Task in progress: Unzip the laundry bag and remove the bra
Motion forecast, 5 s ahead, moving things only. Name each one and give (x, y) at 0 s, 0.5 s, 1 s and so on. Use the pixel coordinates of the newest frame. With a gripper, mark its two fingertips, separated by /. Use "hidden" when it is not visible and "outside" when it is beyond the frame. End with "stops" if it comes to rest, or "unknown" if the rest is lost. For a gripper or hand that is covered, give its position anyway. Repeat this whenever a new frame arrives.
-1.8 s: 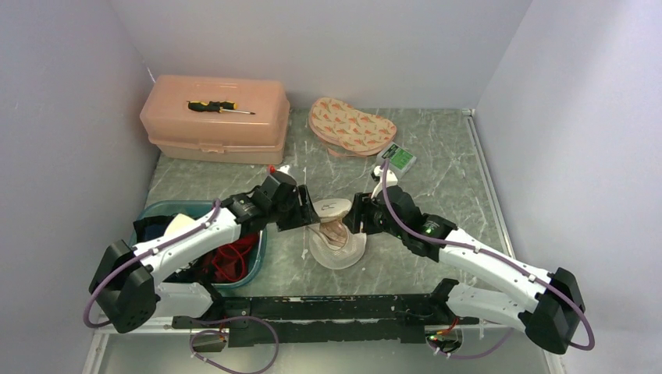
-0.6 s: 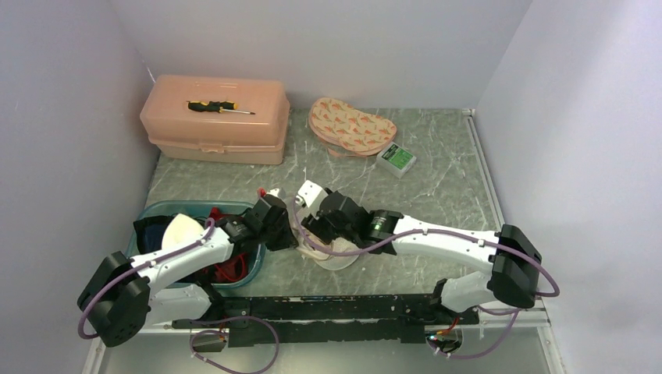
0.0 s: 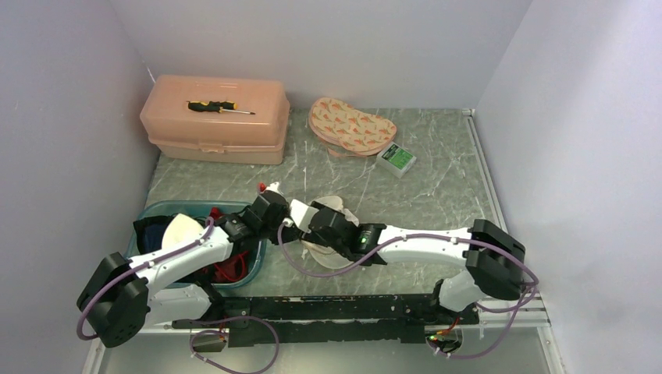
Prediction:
robot's left gripper: (302, 234)/(302, 234) (302, 231)/(302, 231) (301, 226)/(301, 226) (300, 223)/(300, 223) (300, 221)/(300, 221) (297, 226)/(297, 226) (297, 227)/(297, 227) (296, 226)/(296, 226) (287, 214)/(309, 211) (299, 215)/(320, 217) (319, 218)/(329, 219)
robot's right gripper: (315, 227)/(322, 213) (321, 218)/(321, 218) (349, 216)/(350, 216) (363, 227)/(381, 224) (332, 190)/(360, 183) (313, 219)/(331, 203) (313, 224)/(325, 209) (326, 206)/(326, 206) (339, 208)/(340, 208) (350, 217)/(351, 217) (353, 219)/(353, 219)

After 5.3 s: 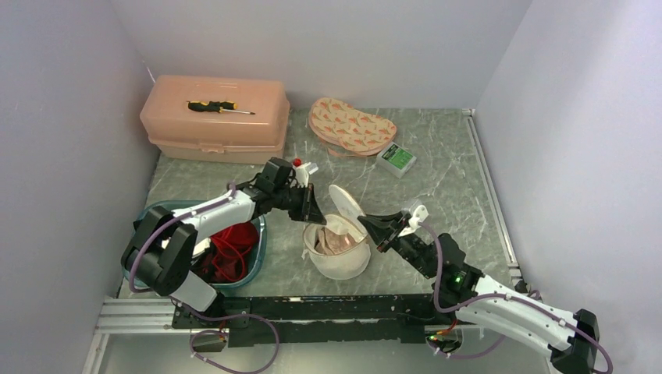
white mesh laundry bag: (337, 239) (334, 211) (327, 207) (322, 206) (325, 217) (323, 218) (322, 217) (321, 216) (348, 215) (366, 219) (373, 222)
beige lace bra: (336, 241) (327, 220) (321, 211) (314, 208) (305, 228) (305, 229) (303, 226) (304, 225) (337, 217) (354, 218) (358, 219)
robot's left gripper: (326, 222)/(326, 222) (307, 180)/(307, 180) (299, 178)/(299, 178) (310, 183)/(310, 183) (299, 217)/(299, 217) (296, 221)/(300, 221) (293, 217)/(295, 217) (291, 217)/(293, 217) (307, 212)/(310, 211) (304, 226)/(314, 223) (328, 232)/(344, 235)
robot's right gripper: (359, 216)/(359, 215) (369, 205)/(372, 203) (373, 211)/(390, 204) (370, 211)/(392, 208) (354, 217)/(379, 211) (334, 227)/(357, 218) (325, 228)/(345, 218) (333, 218)/(333, 217) (356, 190)/(357, 190) (370, 223)/(370, 223) (373, 215)/(373, 215)

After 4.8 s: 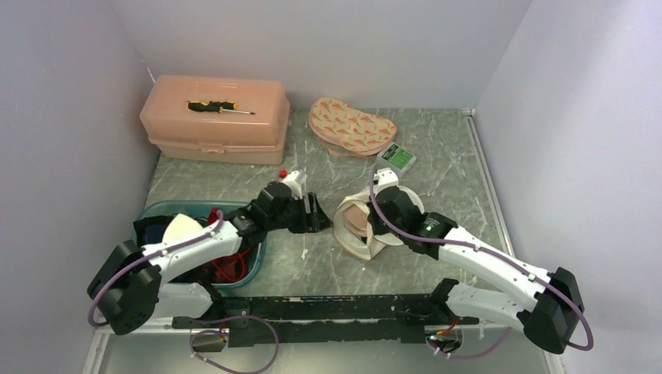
white mesh laundry bag: (373, 222) (371, 221) (359, 214) (350, 214) (352, 221) (349, 222) stops
beige lace bra: (358, 220) (358, 218) (352, 211) (345, 211) (343, 221) (340, 223) (334, 221) stops
robot's left gripper: (316, 224)/(332, 224) (333, 232)/(346, 234) (338, 218)/(338, 218) (322, 222)/(322, 222) (316, 230)/(316, 230) (316, 231)/(316, 231) (313, 233)/(313, 233) stops
robot's right gripper: (370, 217)/(371, 217) (374, 213)/(374, 213) (376, 208)/(377, 208) (375, 207)/(375, 207) (376, 217)/(377, 217) (368, 214)/(381, 210) (325, 228)/(340, 216) (320, 226)/(336, 214) (325, 226)/(334, 219) (329, 224)/(332, 221) (335, 216)/(336, 215)

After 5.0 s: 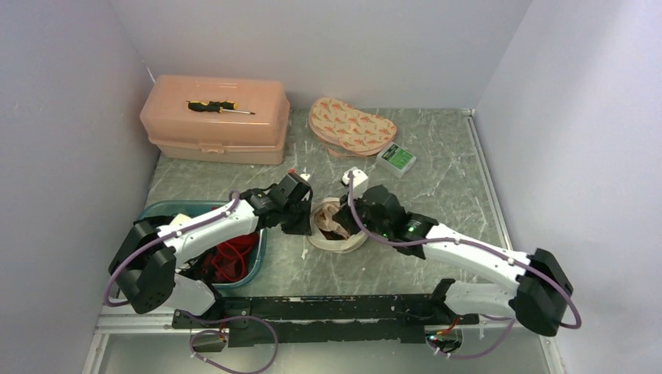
white mesh laundry bag: (345, 223) (348, 233) (351, 240) (353, 235) stops
beige lace bra: (331, 219) (338, 216) (344, 204) (357, 187) (370, 185) (354, 201) (342, 202) (350, 195) (350, 192) (338, 186) (286, 177)
robot's left gripper: (310, 233)/(310, 233) (311, 233)/(311, 233) (312, 233)/(312, 233) (314, 221)/(314, 221) (301, 209)/(323, 208) (315, 179)/(337, 164) (331, 201)/(350, 183) (327, 219)/(345, 202) (338, 210)/(348, 199) (342, 200)/(343, 200) (284, 180)/(284, 180)
robot's right gripper: (335, 216)/(335, 216) (347, 216)/(347, 216) (350, 205)/(350, 204) (362, 190)/(362, 190) (377, 185)/(378, 185) (359, 206)/(360, 205) (341, 218)/(341, 217) (343, 210)/(344, 210) (341, 207)/(342, 206) (328, 229)/(345, 196) (333, 223)/(359, 187)

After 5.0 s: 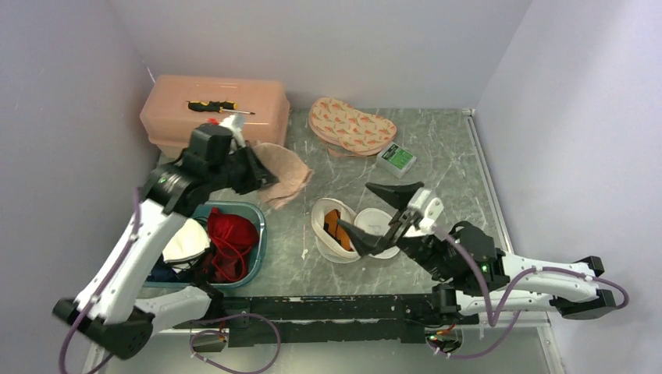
beige lace bra: (279, 176) (231, 218) (216, 234) (212, 223) (204, 227) (195, 233) (188, 236) stops
robot's left gripper: (275, 180)/(275, 179) (218, 217)/(219, 217) (208, 239)/(209, 239) (210, 219)/(211, 218) (197, 231)/(200, 227) (184, 245)/(199, 219) (179, 213)/(189, 198) (201, 216)/(201, 215) (197, 234)/(197, 232) (193, 223)/(194, 218) (257, 184)/(275, 174)
robot's right gripper: (335, 218)/(363, 184) (323, 212)/(348, 195) (314, 232)/(334, 214) (316, 238)/(335, 220) (317, 239)/(336, 220) (318, 239)/(336, 220) (318, 240)/(336, 221) (319, 241)/(337, 222) (322, 243)/(340, 224) (332, 236)/(352, 219) (346, 210)/(372, 200)

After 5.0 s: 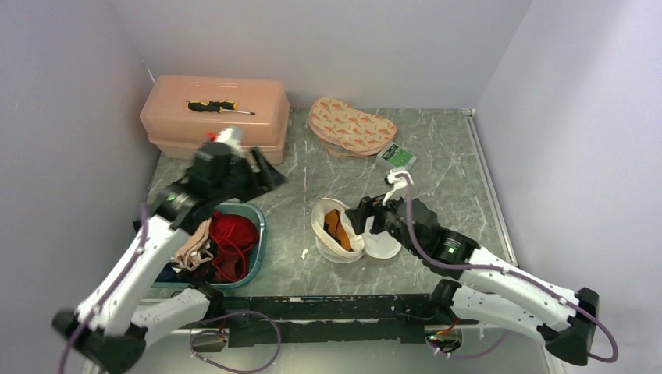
robot's left gripper: (267, 187)/(286, 179) (292, 227)/(316, 223) (315, 227)/(321, 227) (318, 193)/(318, 193) (295, 230)/(306, 230) (303, 242)/(303, 242) (304, 242)/(304, 242) (301, 248)/(301, 248) (306, 244)/(306, 244) stops
robot's right gripper: (347, 210)/(370, 201) (339, 228)/(358, 221) (353, 221)/(353, 221) (364, 204)/(365, 204) (359, 228)/(359, 228) (359, 234)/(360, 233) (330, 231)/(343, 223) (310, 247)/(325, 237) (307, 241)/(328, 230) (313, 233)/(328, 226) (322, 224)/(324, 223)

